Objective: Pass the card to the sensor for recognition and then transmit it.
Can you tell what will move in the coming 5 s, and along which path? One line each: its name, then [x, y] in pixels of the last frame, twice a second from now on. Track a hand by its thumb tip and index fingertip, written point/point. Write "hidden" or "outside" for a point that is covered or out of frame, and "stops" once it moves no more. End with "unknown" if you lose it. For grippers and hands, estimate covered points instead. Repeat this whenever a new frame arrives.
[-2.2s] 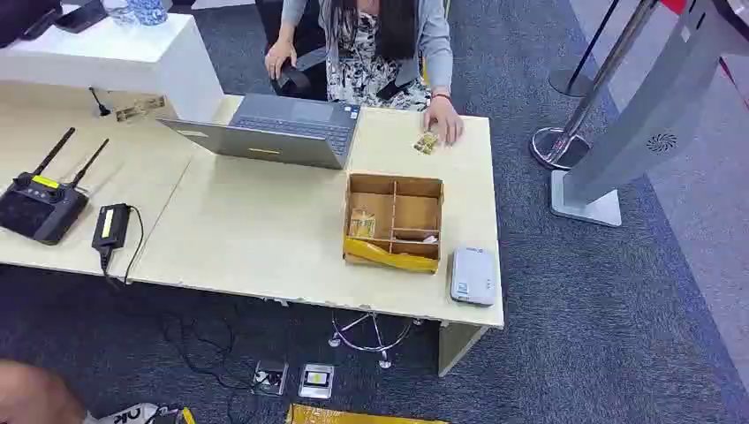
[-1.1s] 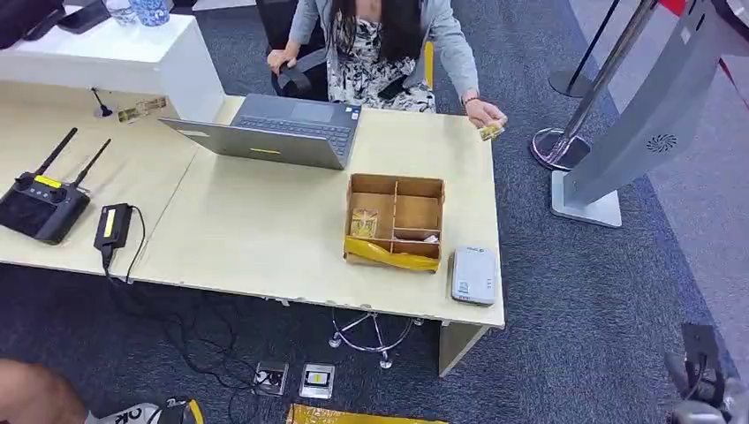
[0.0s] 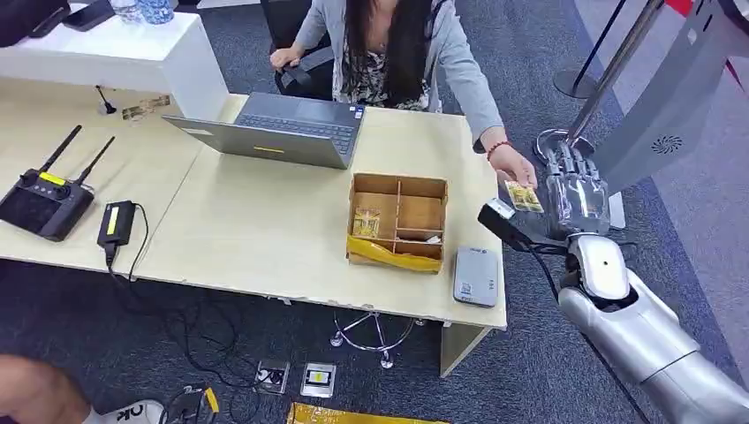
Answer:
yellow patterned card: [524, 197] [516, 203] [509, 211] [509, 221] [504, 239] [493, 257] [481, 263] [480, 260] [494, 243] [507, 207] [487, 181]
human hand on the right: [523, 184]/[532, 189] [514, 195]/[522, 196] [507, 205]/[514, 203] [499, 204]/[512, 204] [447, 148]/[457, 150] [407, 107]/[414, 111] [403, 108]/[410, 111] [402, 108]/[409, 111] [401, 108]/[408, 111] [415, 99]/[421, 107] [441, 121]/[441, 134]
five-fingered robot hand: [542, 187]/[550, 150] [528, 195]/[543, 159] [515, 201]/[537, 165] [515, 204]/[535, 166] [508, 224]/[527, 188] [498, 243]/[515, 211] [487, 250]/[503, 219] [485, 246]/[502, 214] [499, 230]/[518, 194] [512, 196]/[531, 155] [487, 169]/[508, 127]

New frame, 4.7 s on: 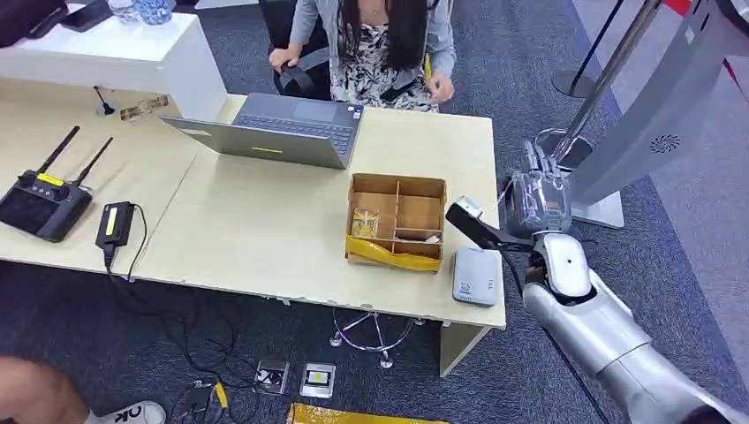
yellow patterned card: [503, 194] [476, 172] [434, 185] [422, 148] [426, 143] [427, 144] stops
human hand on the right: [429, 90]/[433, 102] [448, 142]/[447, 156] [427, 164]/[434, 178] [423, 133]/[429, 140] [424, 126]/[434, 137] [413, 124]/[429, 134] stops
five-fingered robot hand: [508, 183]/[527, 143] [473, 160]/[496, 117] [439, 169]/[455, 117] [434, 200]/[447, 130] [463, 220]/[482, 153] [451, 244]/[479, 169] [442, 269]/[453, 199] [432, 278]/[442, 211] [424, 274]/[439, 207] [420, 269]/[435, 201] [411, 268]/[422, 205]

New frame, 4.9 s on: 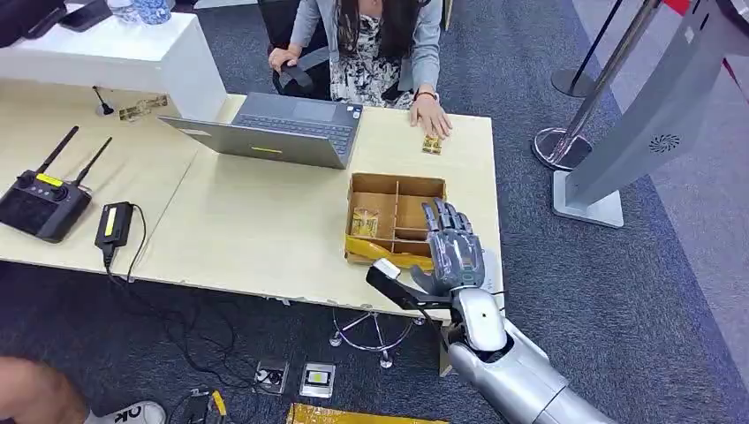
five-fingered robot hand: [413, 268]/[425, 205] [401, 269]/[410, 206] [397, 269]/[401, 206] [402, 269]/[406, 207] [407, 269]/[411, 207] [411, 268]/[416, 209] [415, 266]/[419, 214] [418, 263]/[422, 218] [422, 255]/[430, 215] [427, 246]/[440, 209] [426, 230]/[447, 188]

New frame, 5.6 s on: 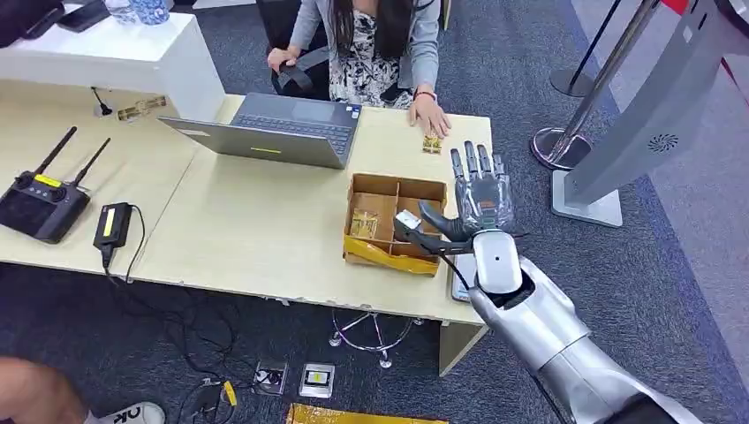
five-fingered robot hand: [421, 204]/[454, 150] [419, 216]/[453, 159] [421, 245]/[449, 176] [409, 262]/[429, 193] [395, 274]/[408, 207] [385, 279]/[396, 213] [398, 269]/[409, 205] [410, 258]/[423, 197] [415, 256]/[426, 196] [415, 260]/[423, 200] [415, 264]/[419, 203]

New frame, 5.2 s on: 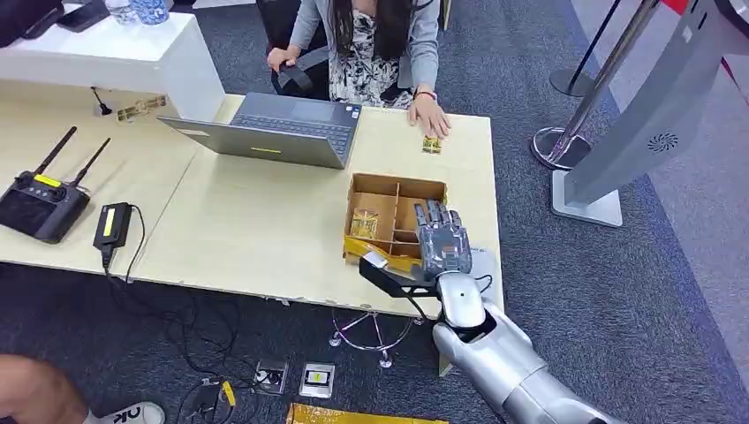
thin brownish card: [410, 241] [410, 240] [406, 238] [397, 236] [393, 237] [393, 237] [393, 237] [394, 237] [396, 239] [401, 207] [406, 185]
human hand on the right: [412, 124]/[428, 136] [412, 124]/[428, 136] [412, 124]/[428, 136] [412, 124]/[428, 136] [412, 124]/[428, 136] [412, 124]/[428, 136] [412, 124]/[428, 136] [412, 124]/[428, 136] [412, 124]/[428, 136] [419, 118]/[439, 127] [422, 138]/[436, 148]
five-fingered robot hand: [415, 266]/[418, 205] [419, 252]/[426, 207] [417, 232]/[429, 199] [407, 226]/[417, 192] [400, 226]/[410, 192] [400, 226]/[410, 194] [399, 226]/[409, 197] [400, 228]/[409, 199] [402, 231]/[412, 201] [409, 194]/[419, 159] [413, 170]/[425, 128]

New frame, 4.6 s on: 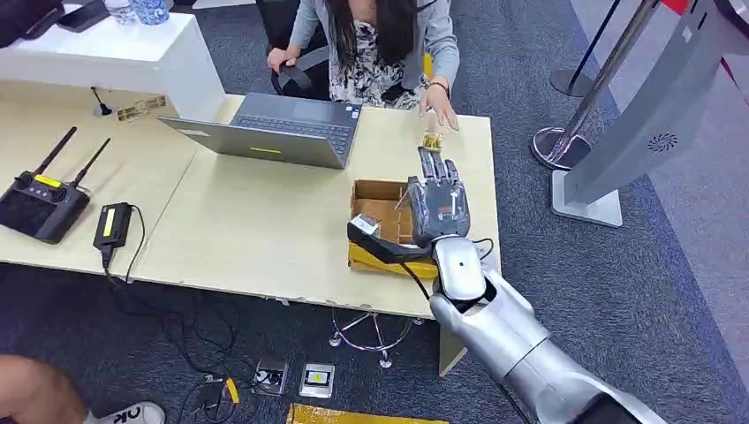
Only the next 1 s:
thin brownish card: [403, 199] [407, 182] [405, 176]
human hand on the right: [421, 116]/[441, 125] [421, 147]/[433, 157] [415, 165]/[424, 175]
five-fingered robot hand: [411, 185]/[421, 149] [413, 168]/[425, 126] [413, 164]/[426, 120]

